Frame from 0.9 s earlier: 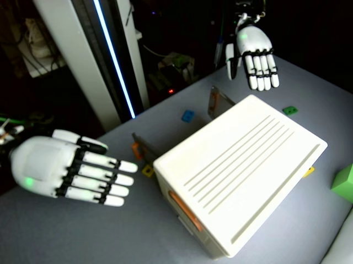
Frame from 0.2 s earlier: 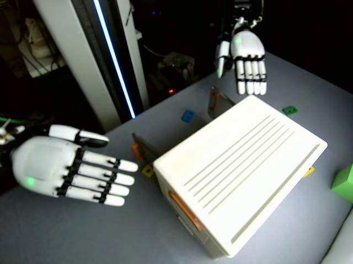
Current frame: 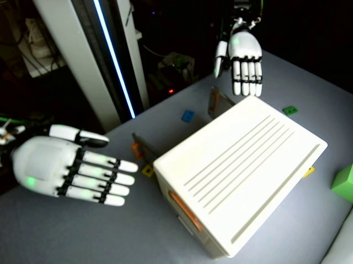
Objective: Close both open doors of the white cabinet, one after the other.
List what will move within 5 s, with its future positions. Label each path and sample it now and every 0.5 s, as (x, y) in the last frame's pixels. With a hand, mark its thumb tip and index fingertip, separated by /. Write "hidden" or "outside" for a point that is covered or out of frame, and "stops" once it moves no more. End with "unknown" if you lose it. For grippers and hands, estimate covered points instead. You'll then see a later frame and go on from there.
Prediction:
translucent cabinet door with orange handle: (221, 107) (219, 108) (217, 110) (214, 114) (213, 117) hidden hidden hidden hidden hidden hidden
translucent cabinet door with orange handle: (148, 156) (148, 156) (148, 156) (148, 156) (148, 156) (148, 156) (148, 156) (150, 155) (159, 152) (167, 150) hidden
left robot hand: (109, 140)/(137, 168) (109, 140)/(137, 168) (109, 140)/(138, 168) (109, 141)/(138, 167) (109, 141)/(138, 168) (109, 142)/(137, 170) (110, 137)/(139, 162) (114, 127)/(145, 150) (121, 121)/(154, 140) (130, 116)/(164, 131) (141, 114)/(176, 127)
right robot hand: (216, 77)/(237, 94) (208, 79)/(226, 97) (204, 80)/(220, 100) (200, 82)/(215, 101) (195, 85)/(208, 105) (193, 88)/(205, 111) (195, 84)/(209, 105) (210, 81)/(231, 100) (217, 78)/(242, 95) (219, 75)/(247, 91) (218, 75)/(247, 91)

